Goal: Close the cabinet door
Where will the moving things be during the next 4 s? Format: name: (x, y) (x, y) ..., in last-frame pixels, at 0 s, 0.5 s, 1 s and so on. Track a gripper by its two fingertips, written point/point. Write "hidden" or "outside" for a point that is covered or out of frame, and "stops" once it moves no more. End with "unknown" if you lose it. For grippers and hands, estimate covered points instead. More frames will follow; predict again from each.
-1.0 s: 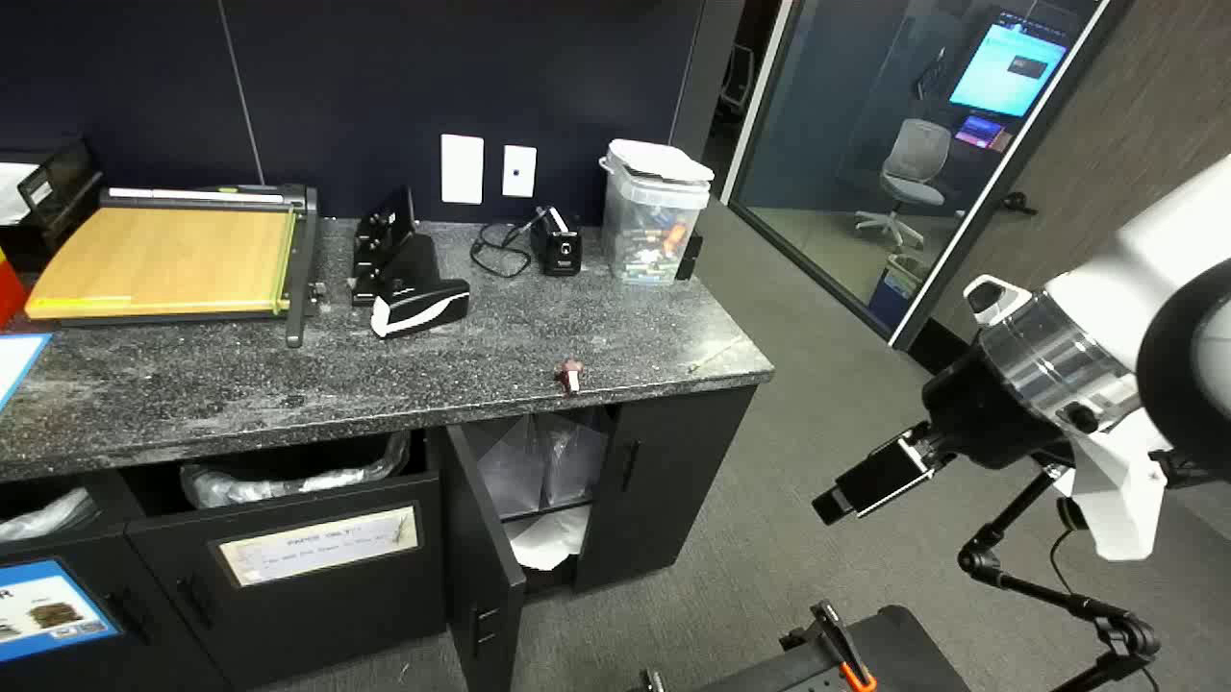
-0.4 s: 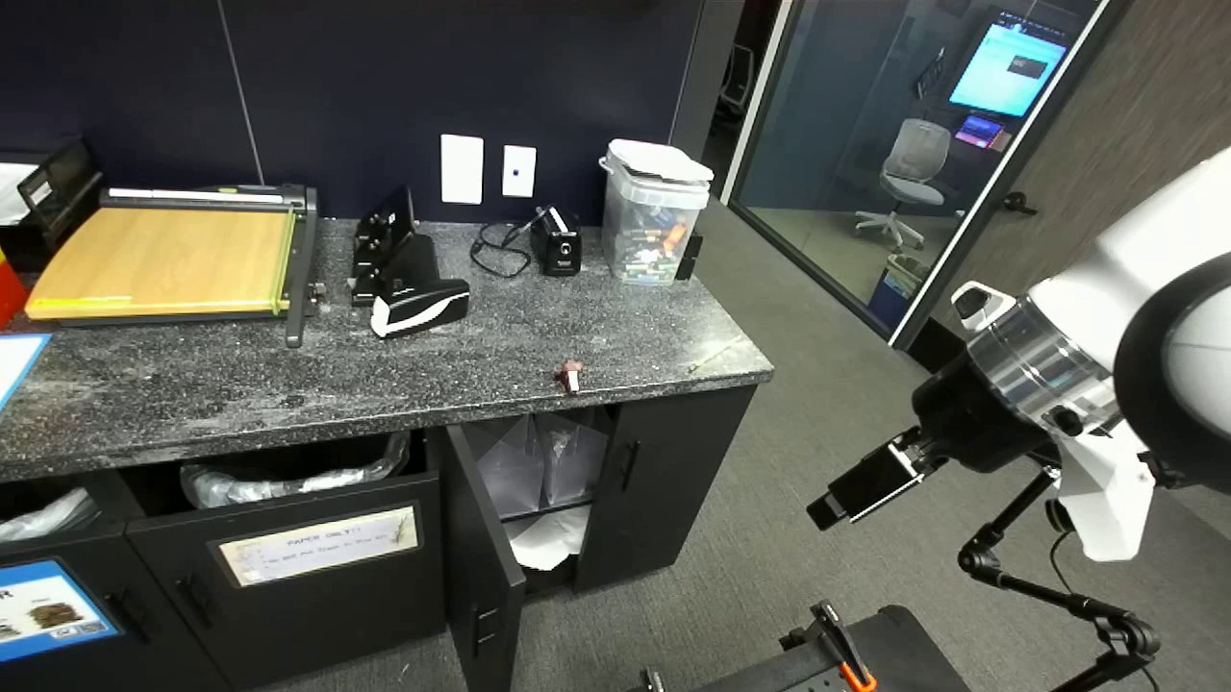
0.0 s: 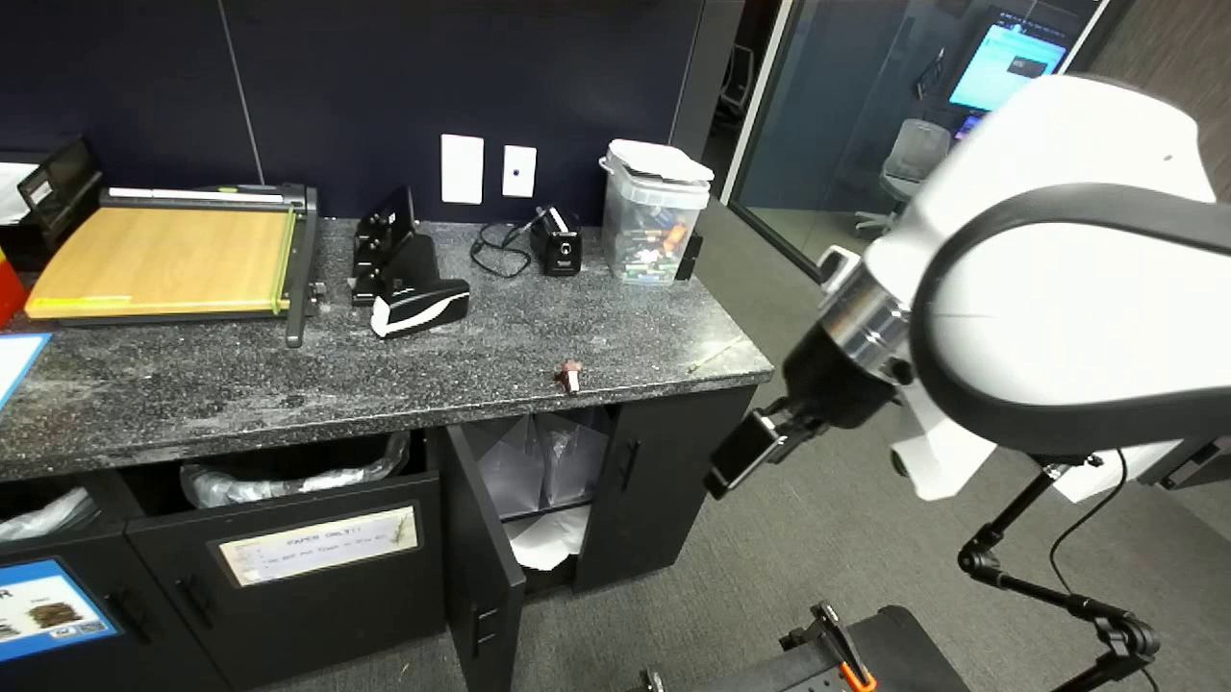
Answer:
black cabinet door: (481, 567) (481, 567) (481, 567) (481, 567) (481, 567) (490, 568) (512, 557) (519, 542) (522, 523)
gripper: (773, 454)/(719, 485) (618, 449)/(560, 481) (482, 472)/(415, 498) (419, 504)/(353, 522) (413, 560)/(347, 578) (467, 571)/(404, 590) (567, 519)/(512, 531) (628, 468)/(577, 474) (643, 433)/(592, 437)

